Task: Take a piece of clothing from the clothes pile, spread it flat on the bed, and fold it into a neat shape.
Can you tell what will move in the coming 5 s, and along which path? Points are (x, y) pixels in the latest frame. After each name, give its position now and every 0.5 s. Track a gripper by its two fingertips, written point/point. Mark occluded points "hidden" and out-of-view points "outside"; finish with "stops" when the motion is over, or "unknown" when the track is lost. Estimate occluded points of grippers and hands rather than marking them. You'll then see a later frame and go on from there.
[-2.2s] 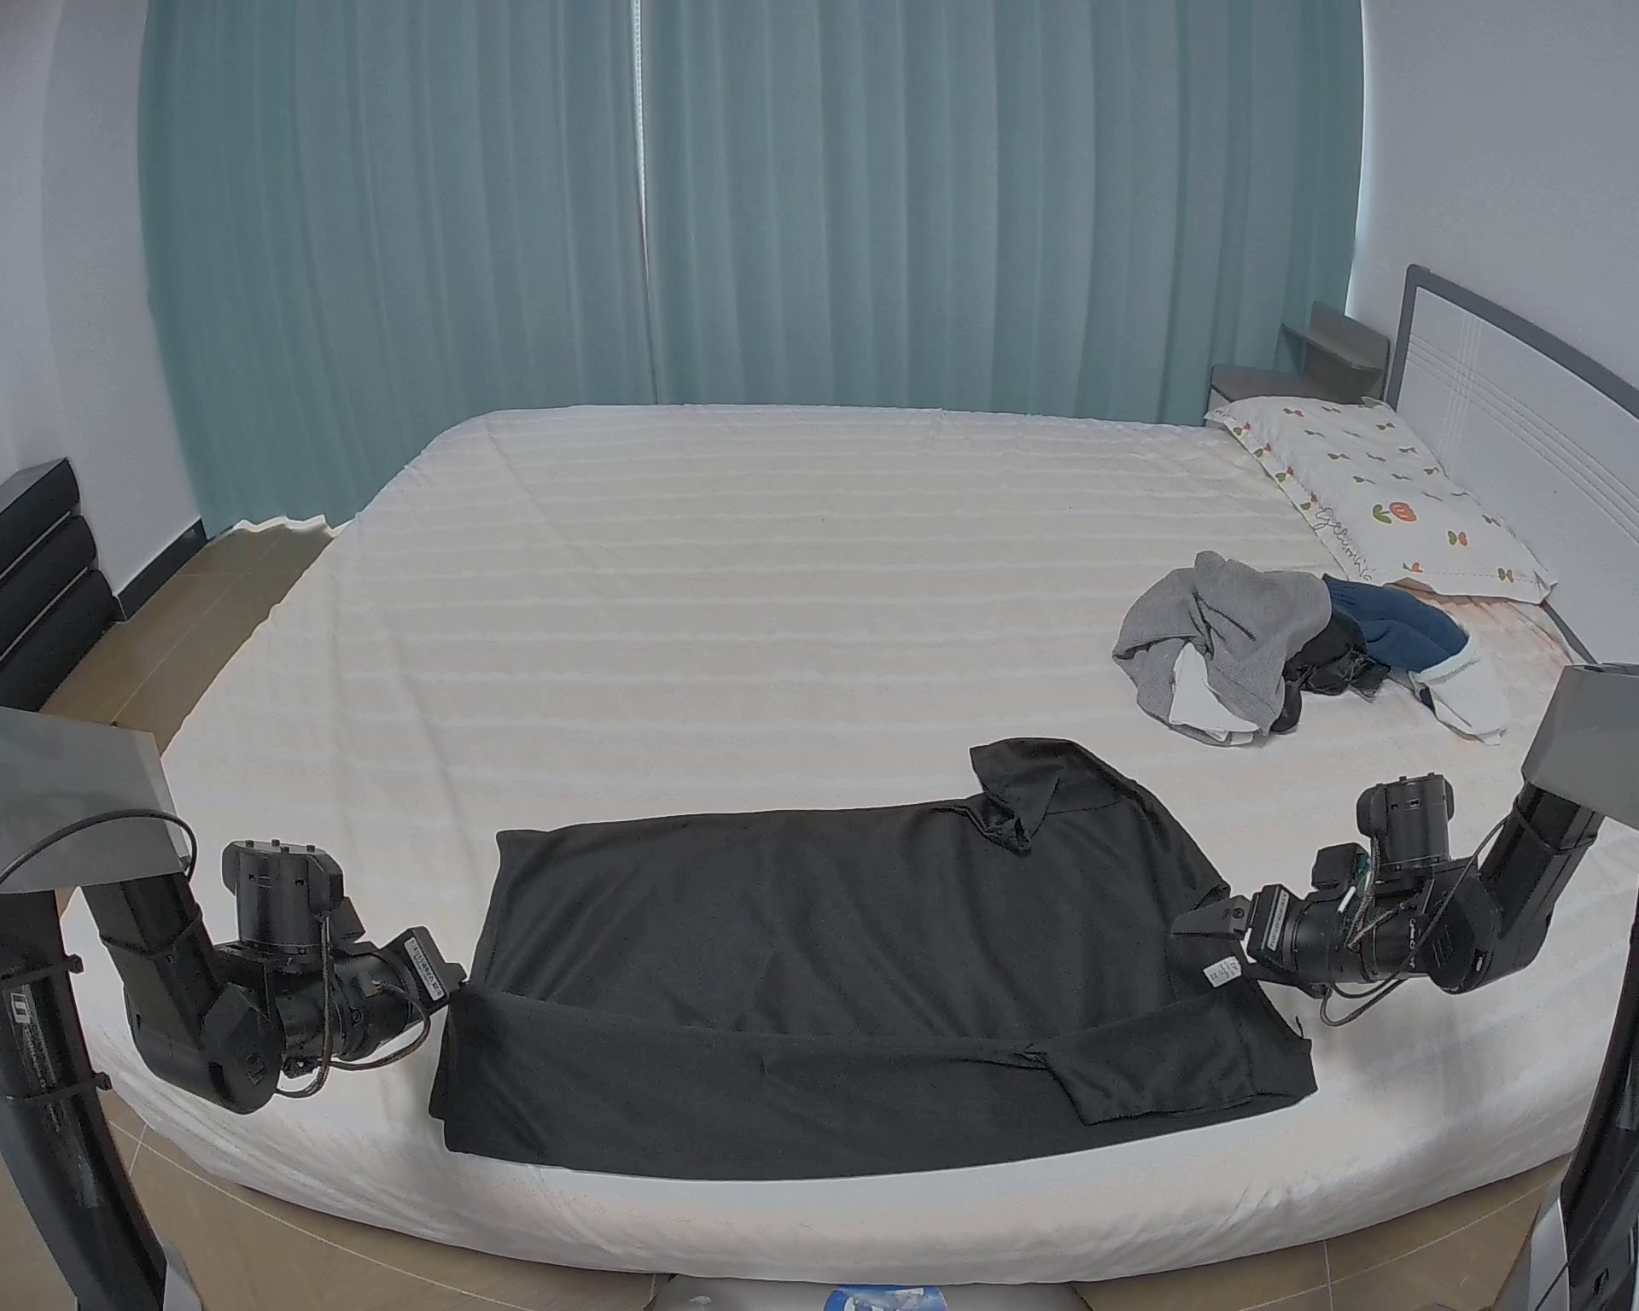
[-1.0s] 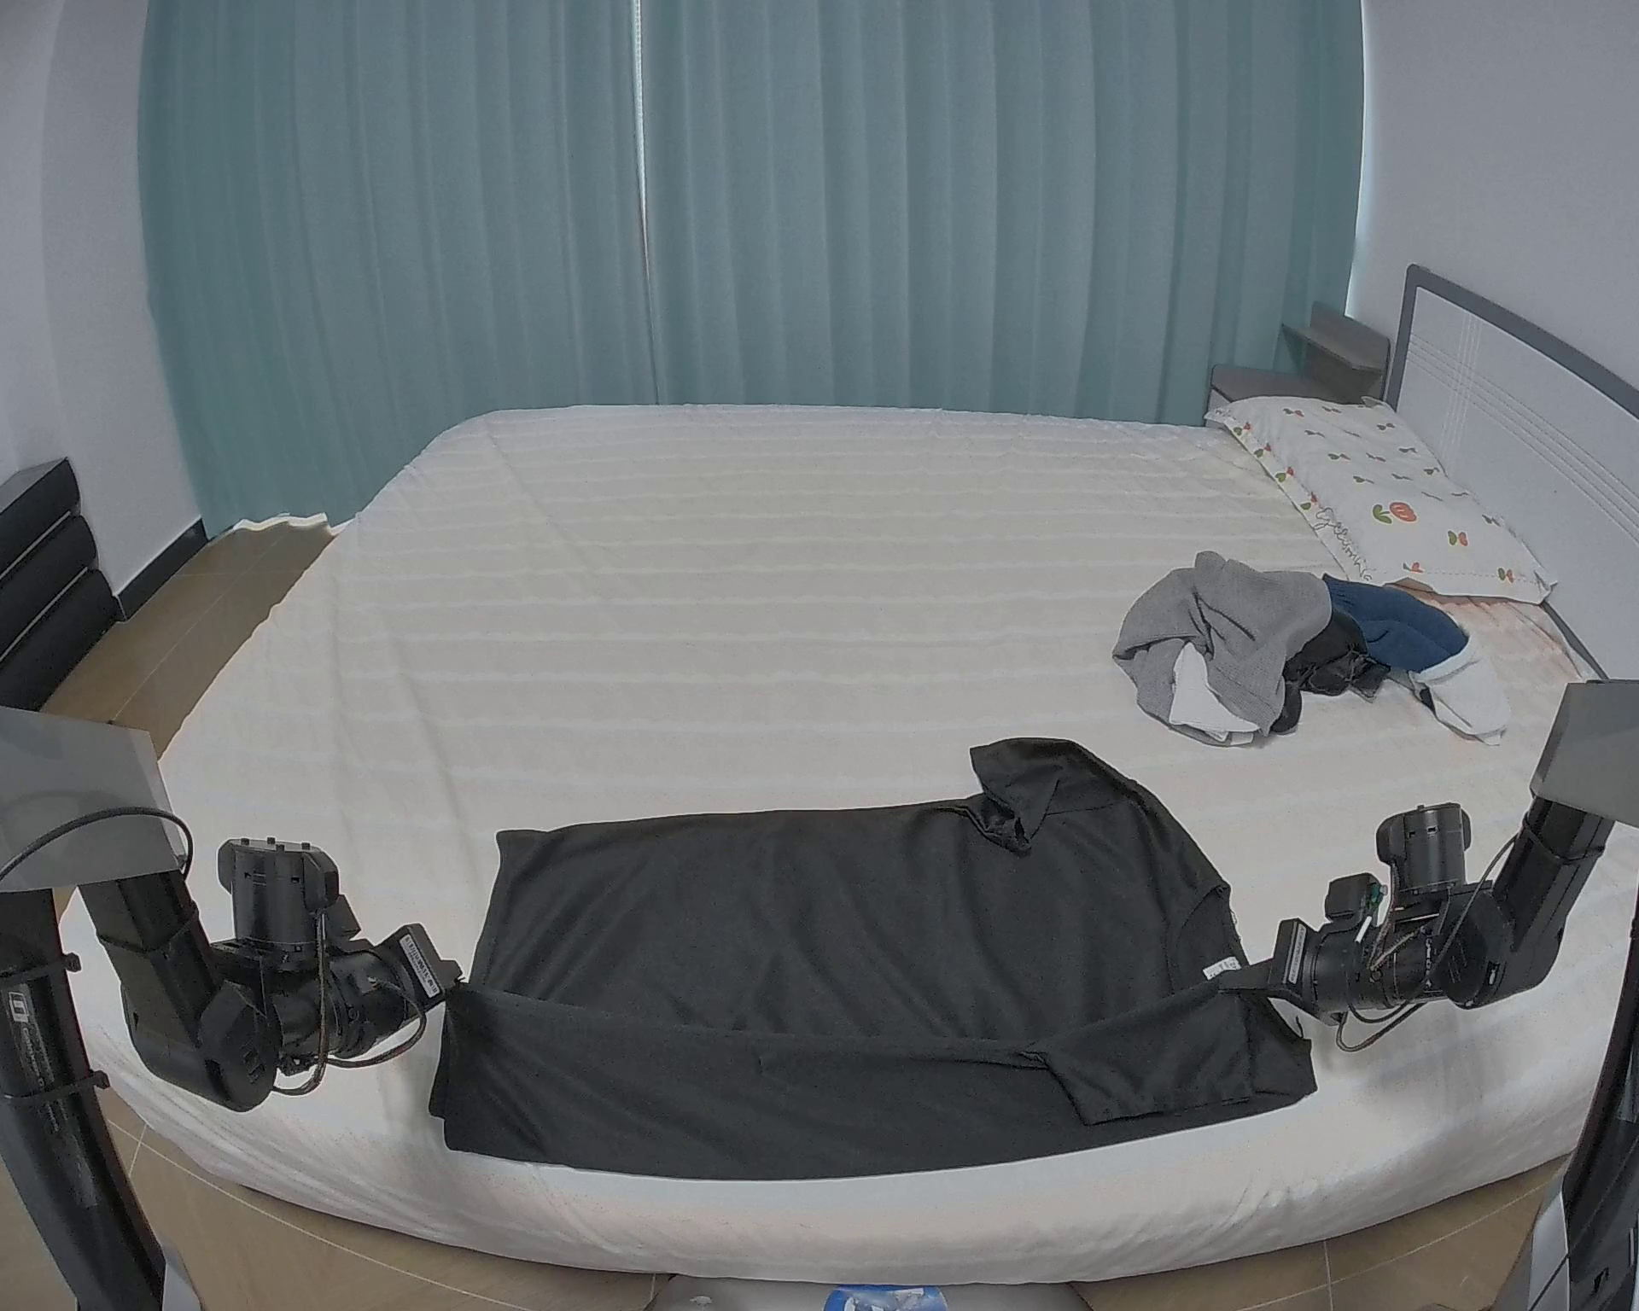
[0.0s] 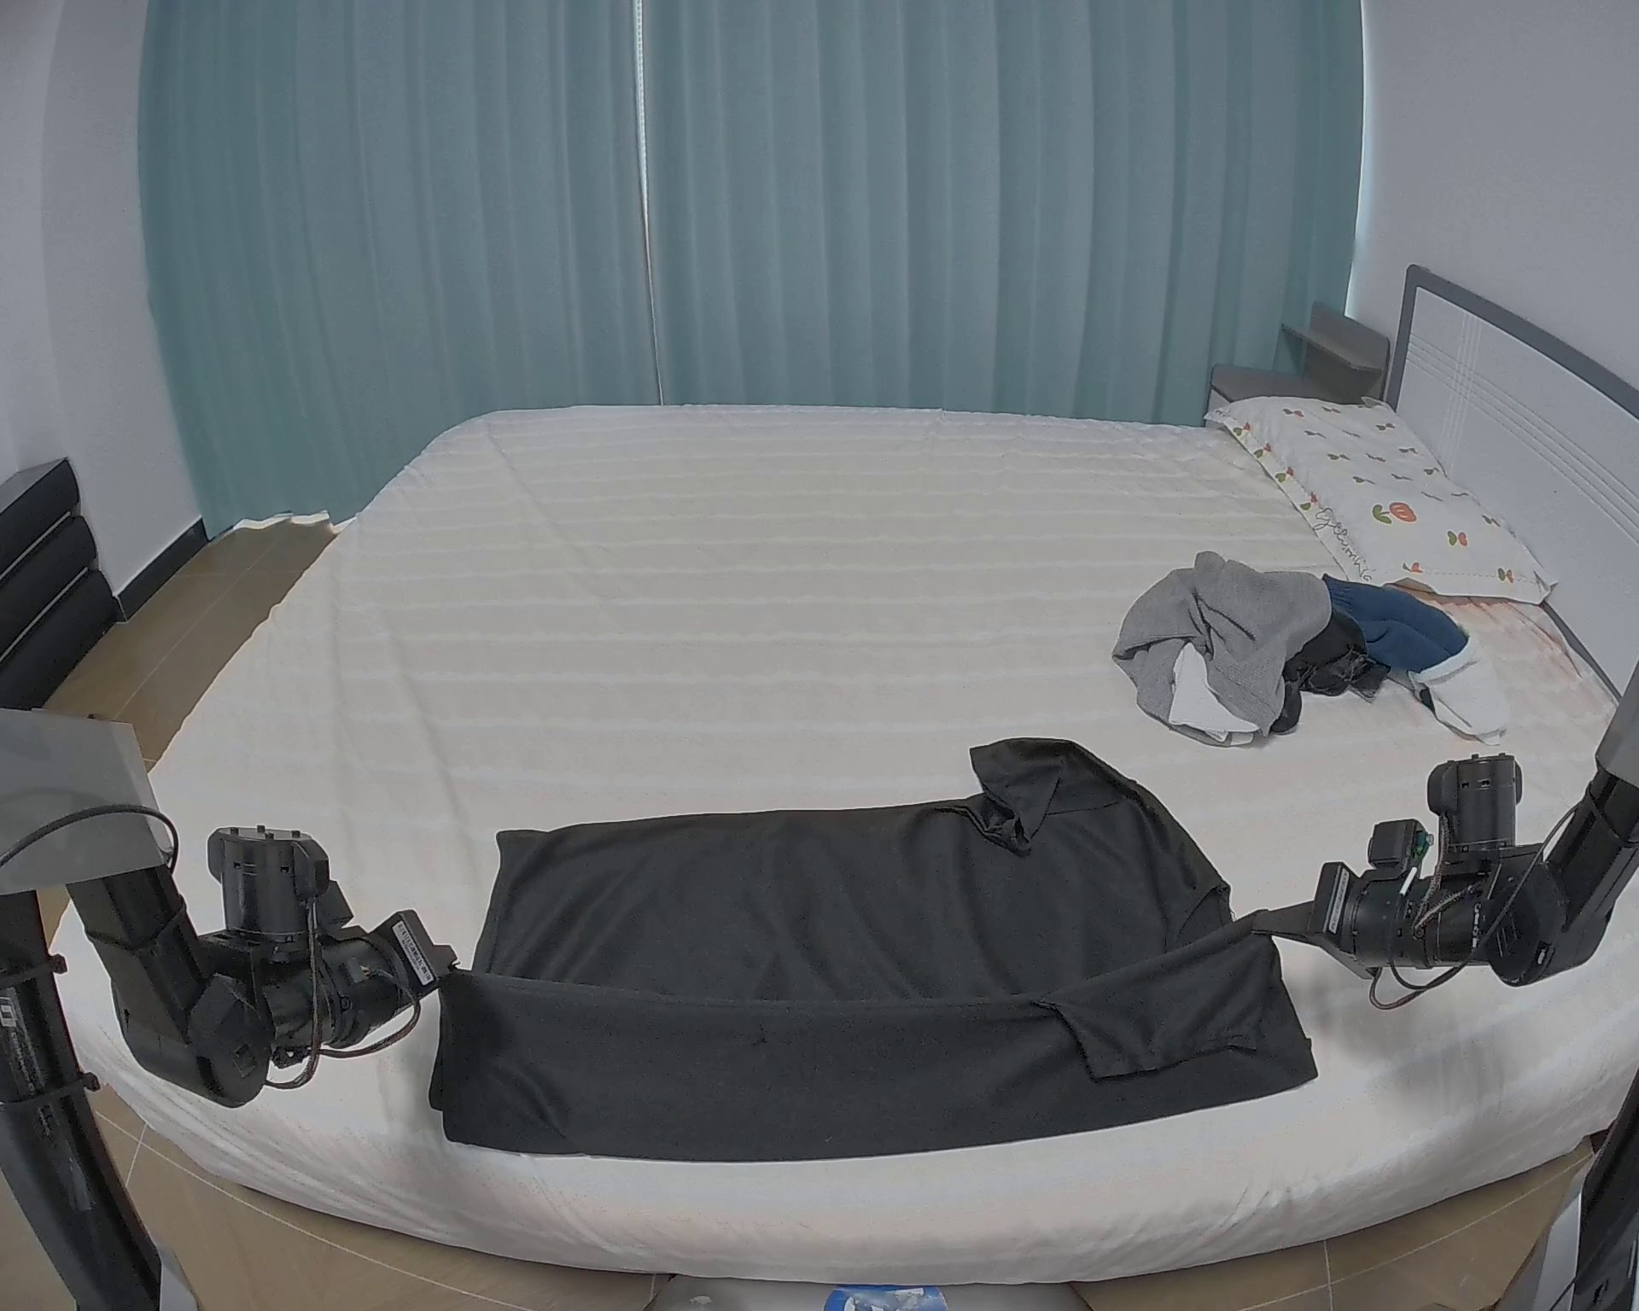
robot's left gripper: (445, 959)/(450, 956) (460, 970)/(465, 967) (434, 1000)/(506, 941) (421, 973)/(480, 898) (418, 917)/(476, 839) (454, 853)/(517, 788) (474, 864)/(540, 814) (504, 858)/(555, 821) (500, 833)/(504, 830) stops
robot's right gripper: (1262, 911)/(1266, 914) (1243, 922)/(1247, 924) (1201, 914)/(1253, 954) (1207, 840)/(1244, 918) (1200, 855)/(1237, 932) (1198, 862)/(1235, 938) (1197, 862)/(1235, 938) (1197, 861)/(1235, 937) (1180, 805)/(1225, 879) (1071, 764)/(1137, 825) (963, 824)/(1045, 869)

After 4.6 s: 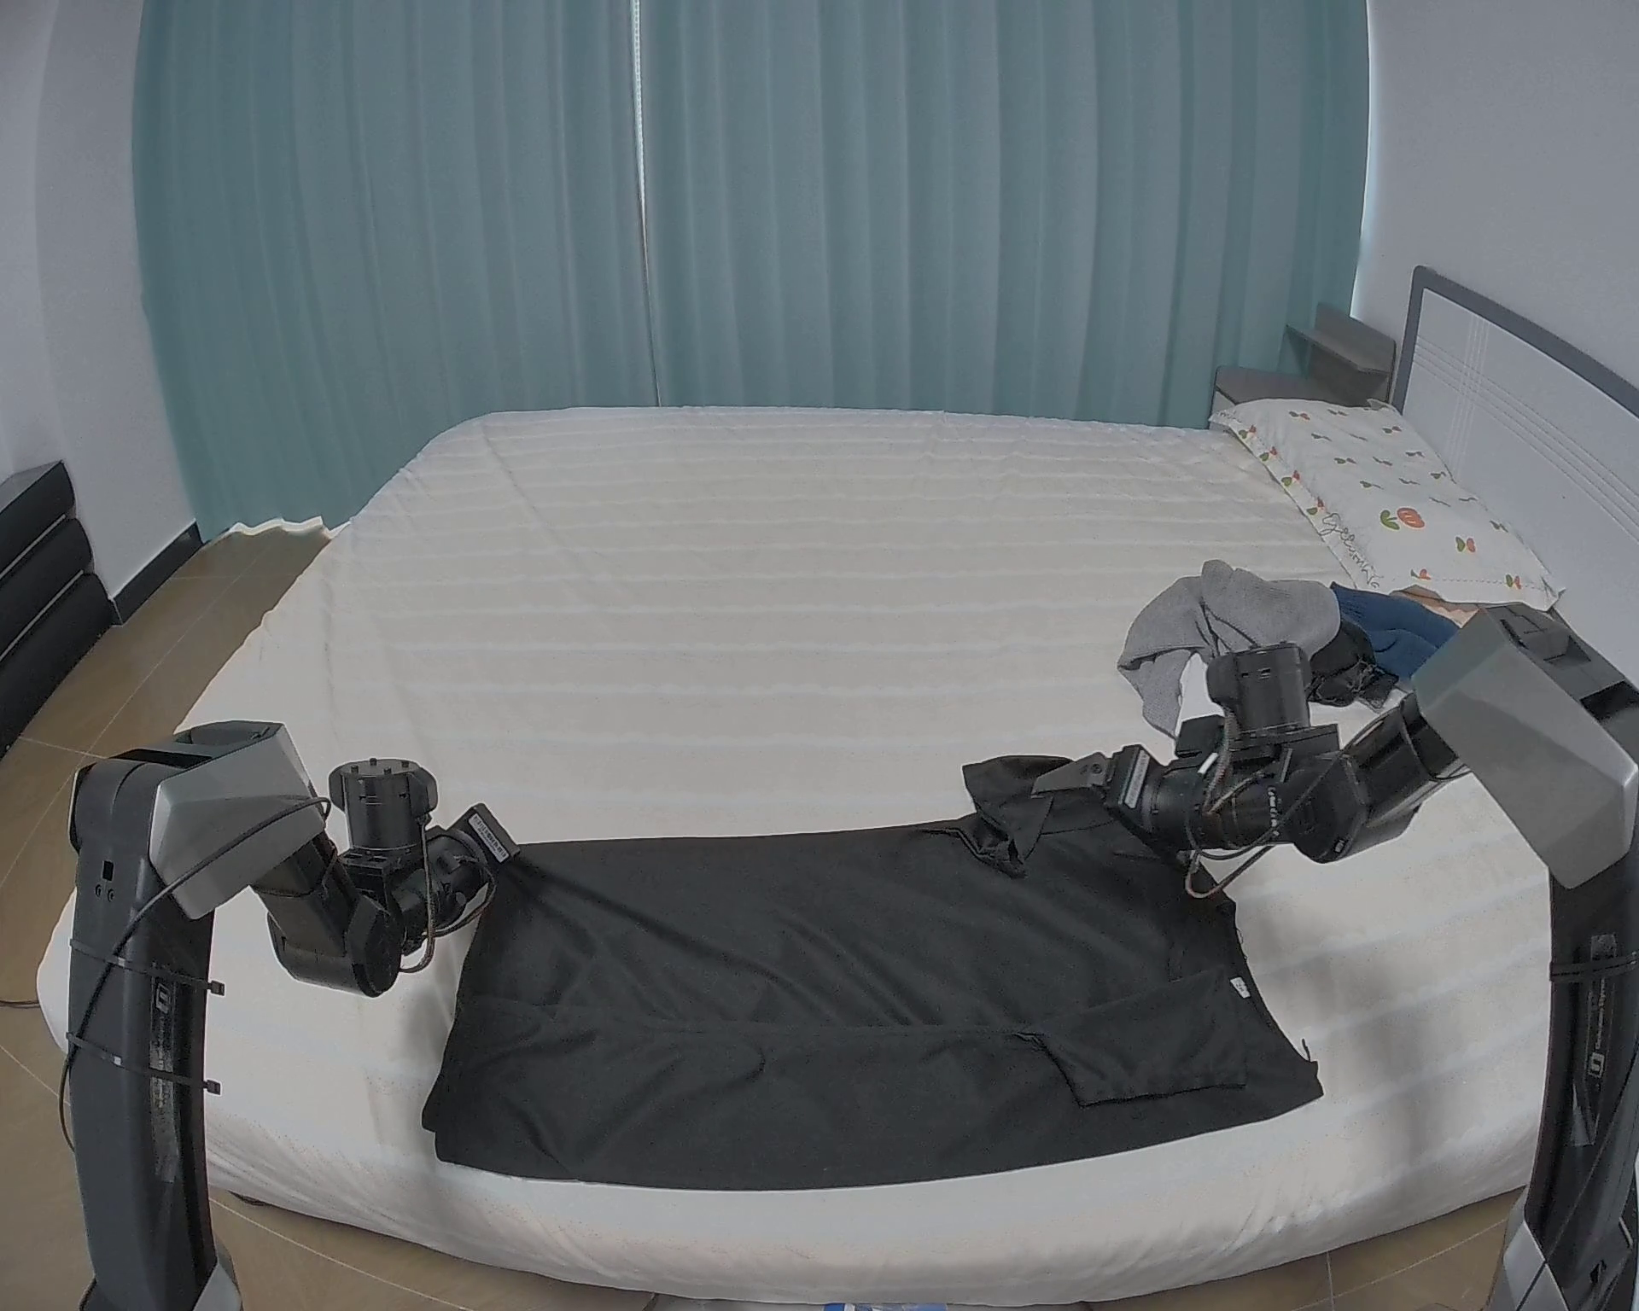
robot's left gripper: (498, 841)/(503, 837) (500, 843)/(505, 839) (500, 844)/(504, 840) (499, 844)/(504, 840) (500, 844)/(504, 840) (500, 845)/(504, 841) (499, 845)/(504, 841) (500, 845)/(504, 841) (500, 842)/(504, 837) (485, 819)/(489, 815) (472, 783)/(477, 780)
robot's right gripper: (1040, 778)/(1111, 834) (952, 819)/(1035, 863) (928, 727)/(1006, 775) (969, 670)/(1040, 714) (1050, 691)/(1130, 720) (1076, 726)/(1155, 747) (1080, 766)/(1159, 780) (1078, 777)/(1158, 782) (1111, 781)/(1123, 782) (1142, 764)/(1146, 765) (1172, 719)/(1176, 721)

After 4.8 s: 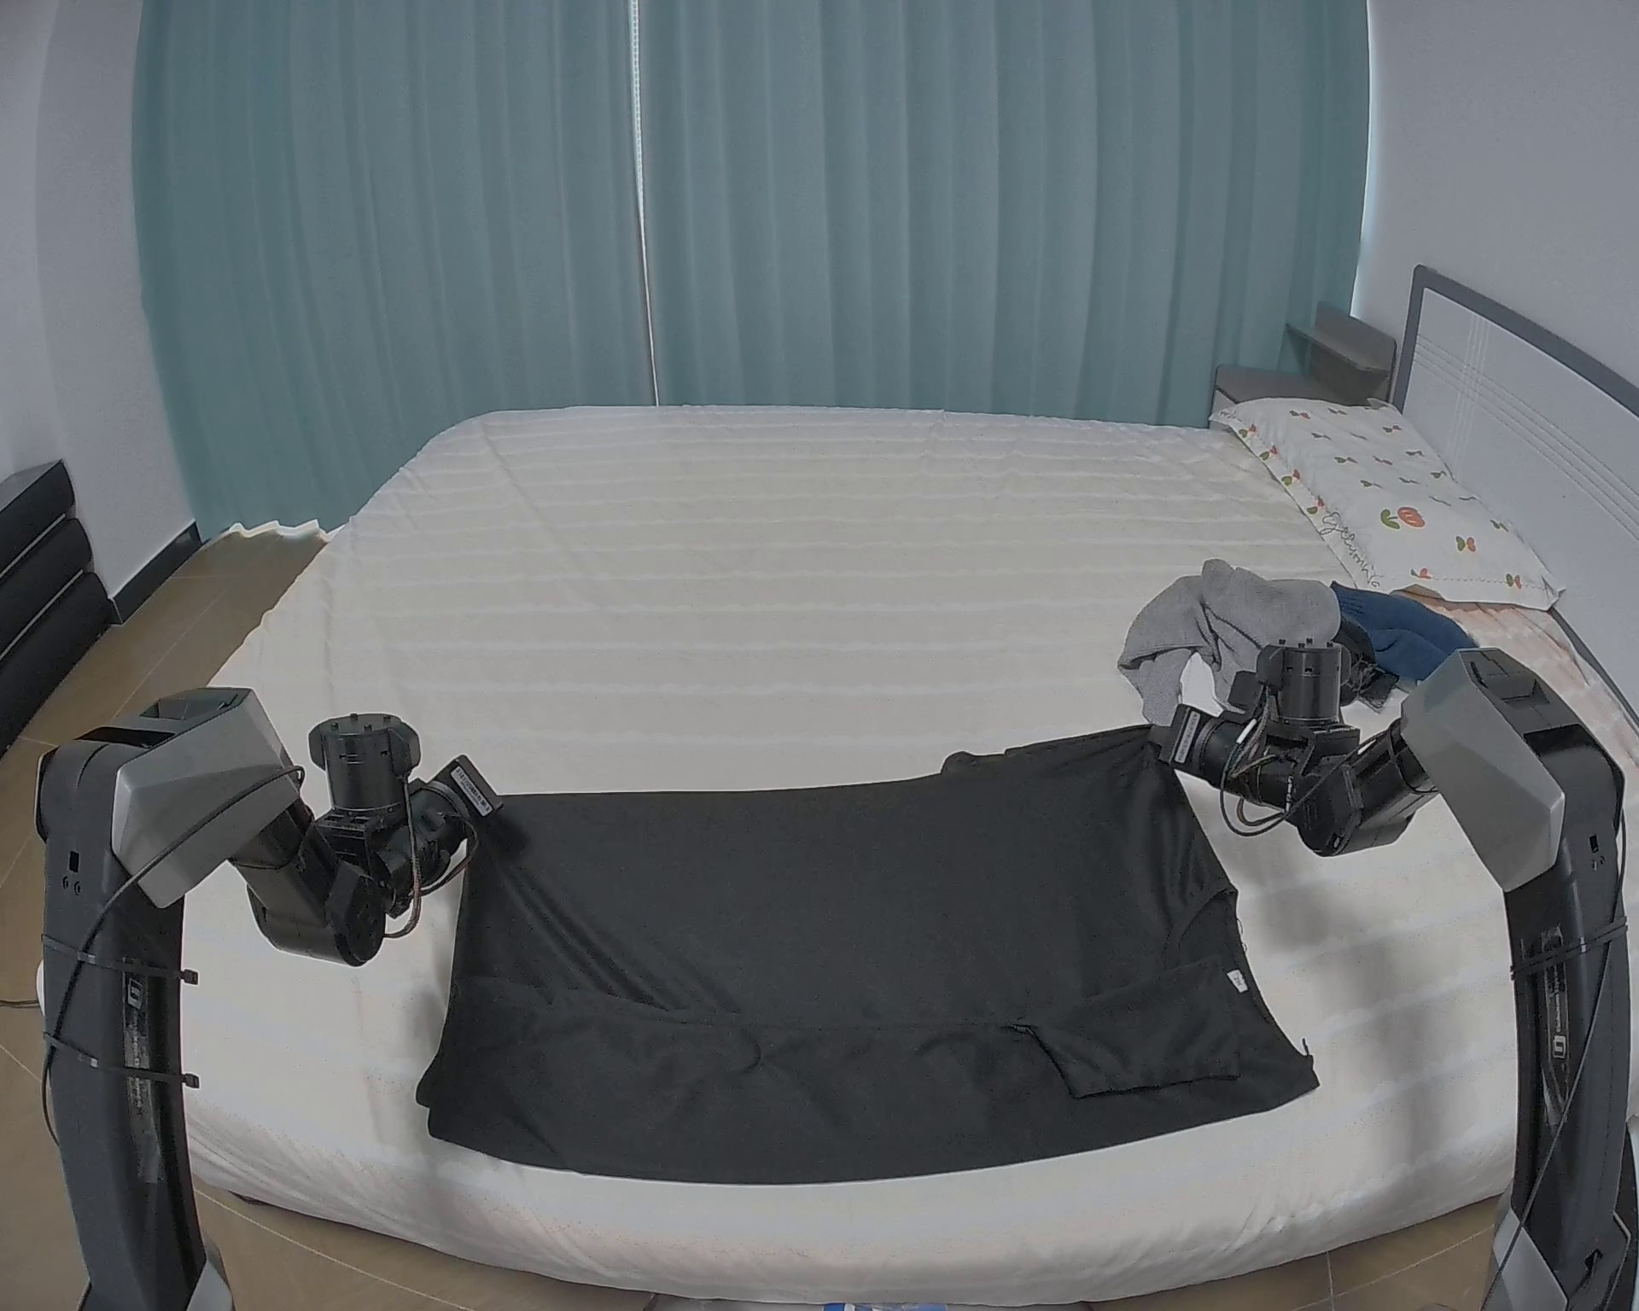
black T-shirt: (860, 965) (859, 965) (859, 972) (863, 1005) (867, 1026) stops
robot's left gripper: (472, 790)/(477, 786) (473, 789)/(478, 785) (459, 801)/(464, 797) (450, 876)/(456, 874) (451, 967)/(502, 956) (409, 964)/(505, 933) (427, 919)/(504, 852) (445, 921)/(501, 829) (503, 981)/(579, 908) (473, 1034)/(564, 977) (431, 943)/(502, 863)
robot's right gripper: (1164, 721)/(1167, 723) (1178, 730)/(1182, 732) (1200, 762)/(1203, 764) (1235, 851)/(1238, 852) (1236, 925)/(1249, 926) (1212, 865)/(1279, 904) (1202, 809)/(1249, 888) (1196, 830)/(1238, 914) stops

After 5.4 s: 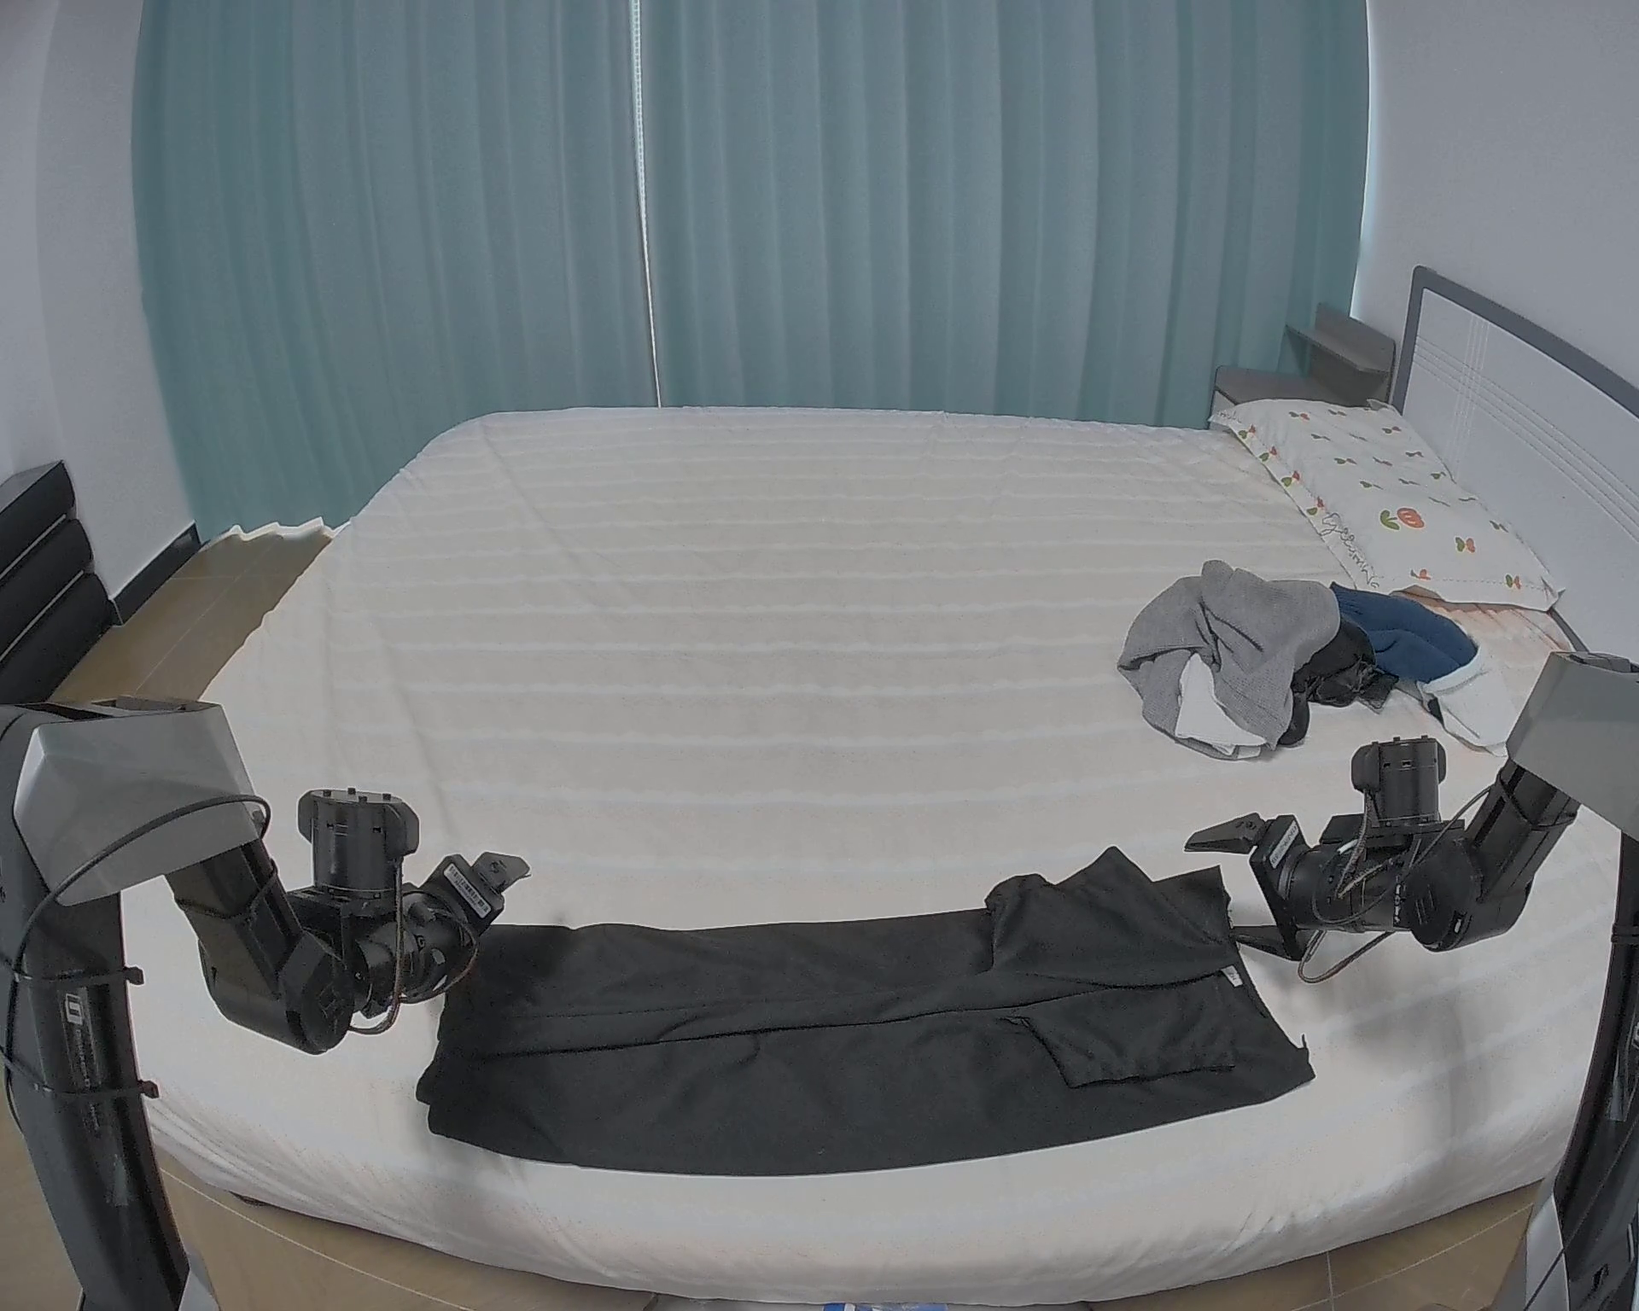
robot's left gripper: (455, 947)/(523, 871) (476, 915)/(479, 911) (451, 874)/(454, 869) (449, 857)/(451, 852) (450, 859)/(452, 854) (455, 869)/(457, 864) (430, 918)/(478, 833) (437, 976)/(500, 901) (446, 909)/(512, 842) (460, 936)/(532, 877) (489, 932)/(493, 929)
robot's right gripper: (1194, 834)/(1236, 920) (1196, 832)/(1239, 917) (1190, 831)/(1236, 916) (1178, 836)/(1228, 916) (1199, 866)/(1205, 875) (1217, 848)/(1220, 853) (1193, 824)/(1240, 901) (1201, 832)/(1247, 911) (1195, 834)/(1243, 913) stops

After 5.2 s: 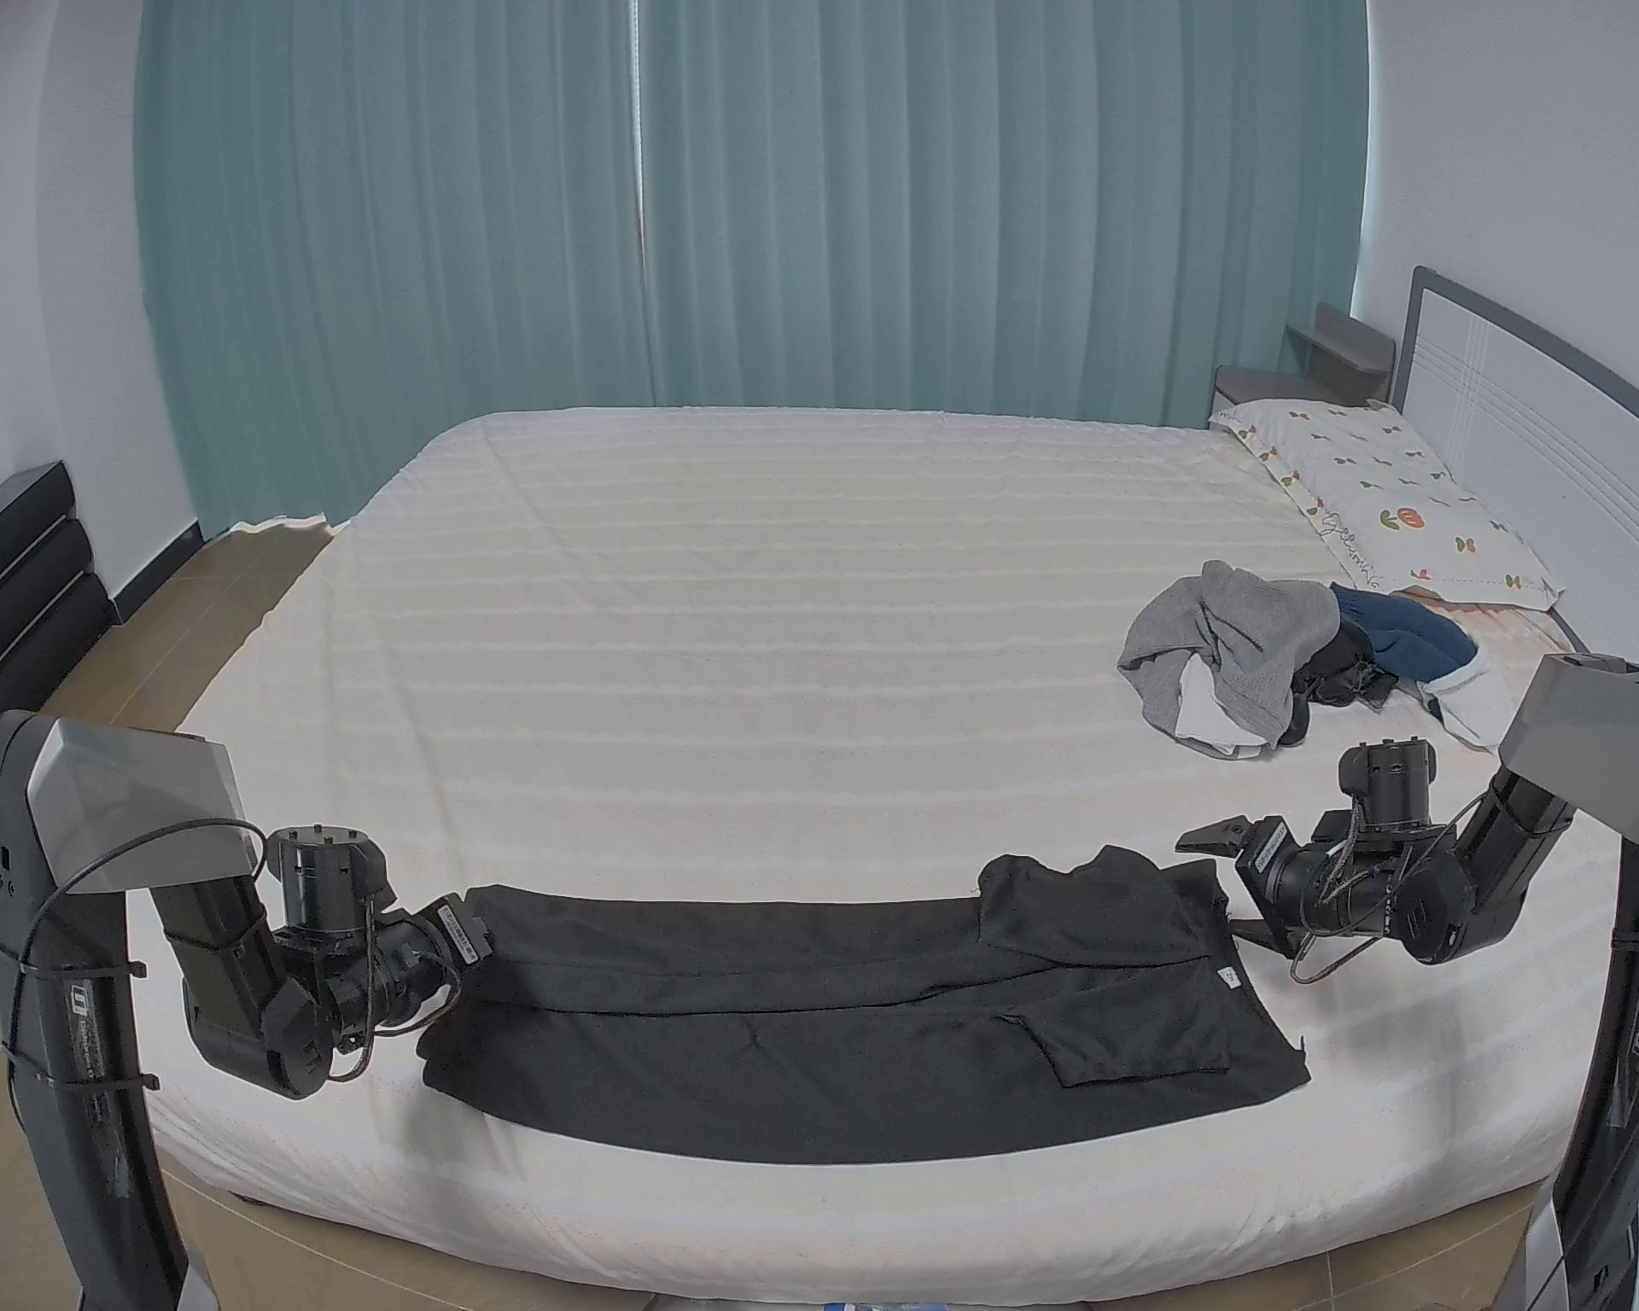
black T-shirt: (863, 1011) (863, 1011) (863, 1011) (862, 1011) (859, 1009) (854, 1005) (853, 1002) (853, 1001) (853, 1001) (847, 989) (844, 977)
robot's left gripper: (475, 929)/(479, 926) (434, 924)/(504, 878) (462, 928)/(539, 884) (461, 931)/(527, 906) (446, 912)/(451, 911) (442, 863)/(447, 861) (452, 843)/(456, 840) (450, 836)/(455, 833) (449, 836)/(454, 833) (447, 829)/(452, 826) (439, 747)/(444, 744)
robot's right gripper: (1186, 834)/(1234, 913) (1180, 834)/(1229, 913) (1172, 844)/(1222, 923) (1173, 847)/(1223, 926) (1178, 841)/(1228, 921) (1167, 837)/(1226, 919) (1141, 871)/(1207, 957) (1125, 897)/(1194, 978) (1129, 903)/(1177, 959) (1161, 905)/(1165, 909) (1191, 766)/(1194, 771)

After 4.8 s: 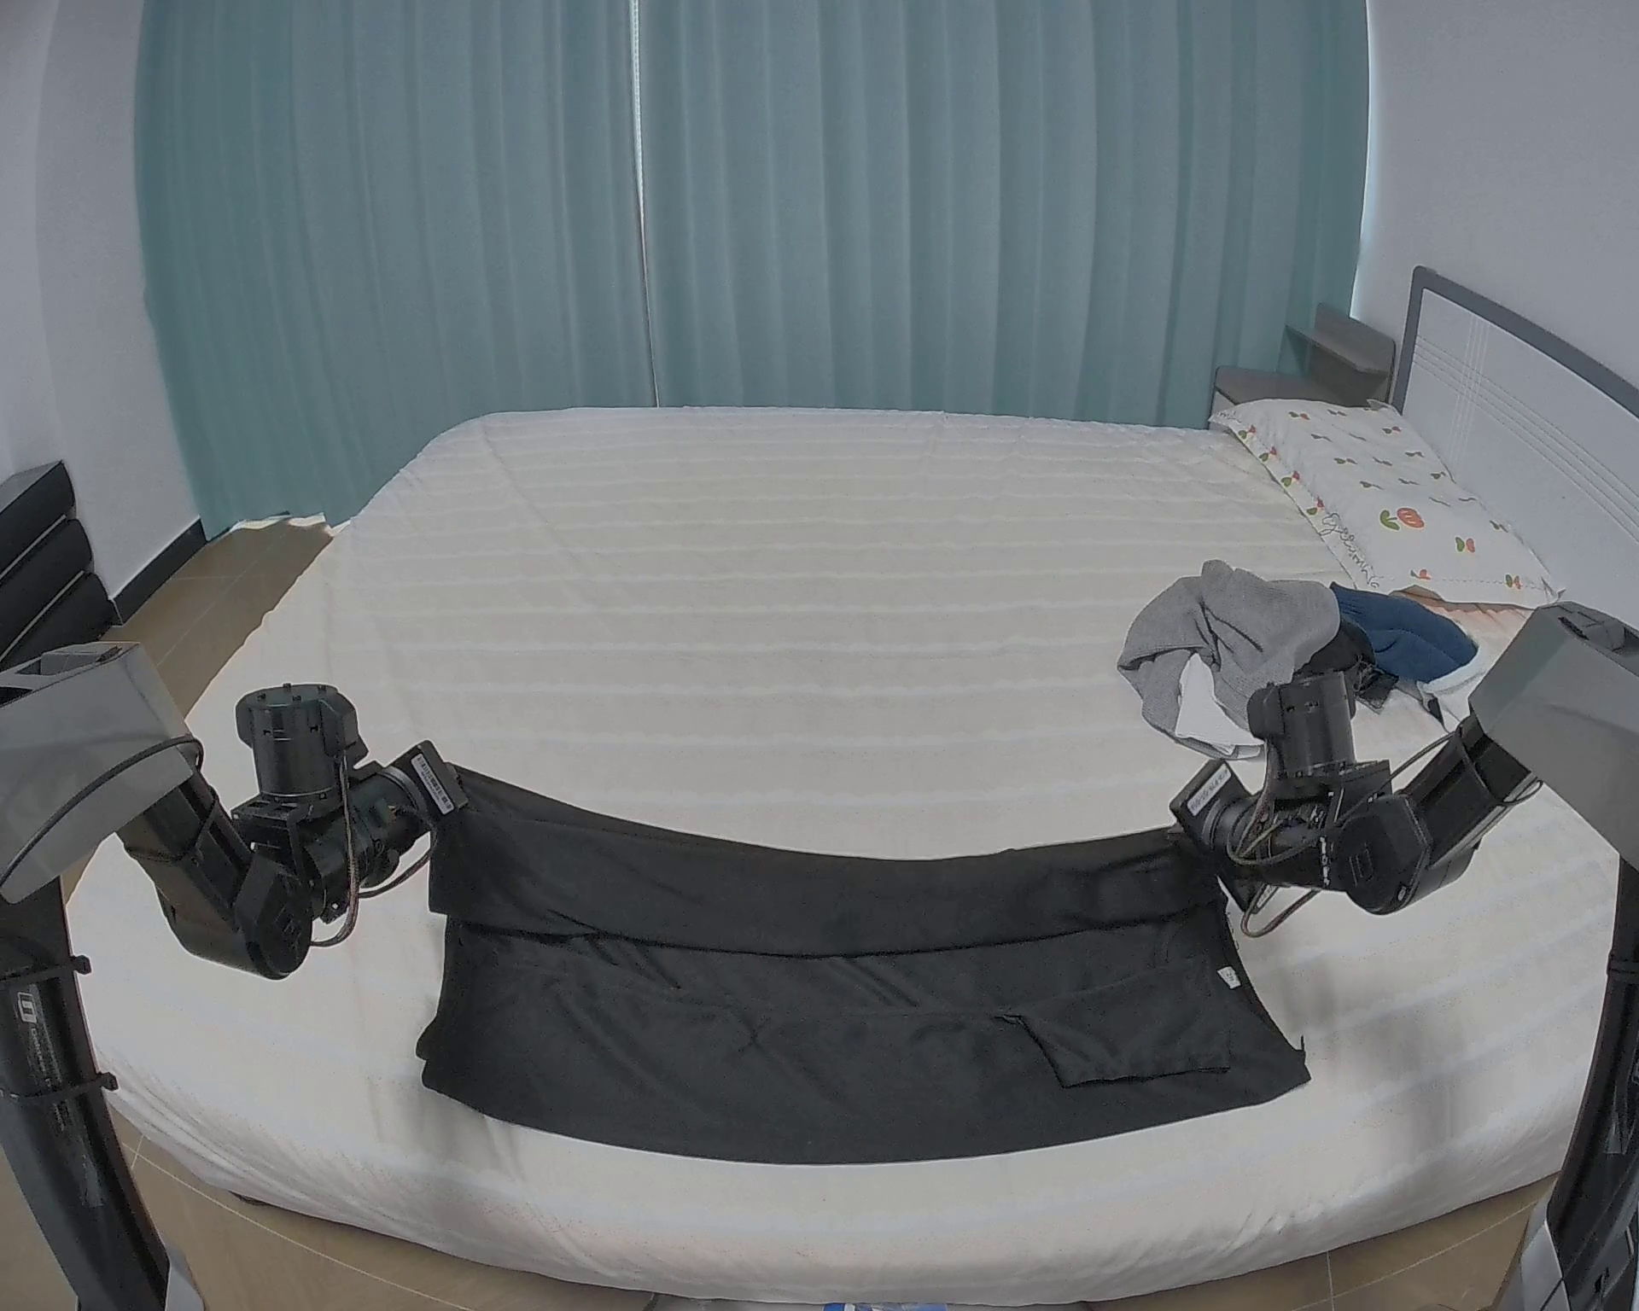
black T-shirt: (843, 981) (845, 970) (858, 988) (871, 1006) stops
robot's left gripper: (443, 774)/(448, 771) (439, 789)/(443, 786) (443, 905)/(448, 903) (400, 962)/(490, 939) (399, 903)/(483, 853) (462, 903)/(535, 849) (488, 878)/(492, 874) (436, 897)/(502, 829) (413, 949)/(480, 882) (428, 1032)/(505, 980) (453, 1036)/(464, 1029)
robot's right gripper: (1179, 815)/(1183, 820) (1197, 820)/(1200, 825) (1196, 933)/(1200, 937) (1169, 929)/(1222, 972) (1191, 815)/(1250, 898) (1182, 836)/(1229, 924) (1180, 848)/(1226, 936) (1183, 850)/(1228, 940) (1182, 856)/(1227, 946) (1180, 870)/(1224, 960) (1180, 871)/(1224, 962)

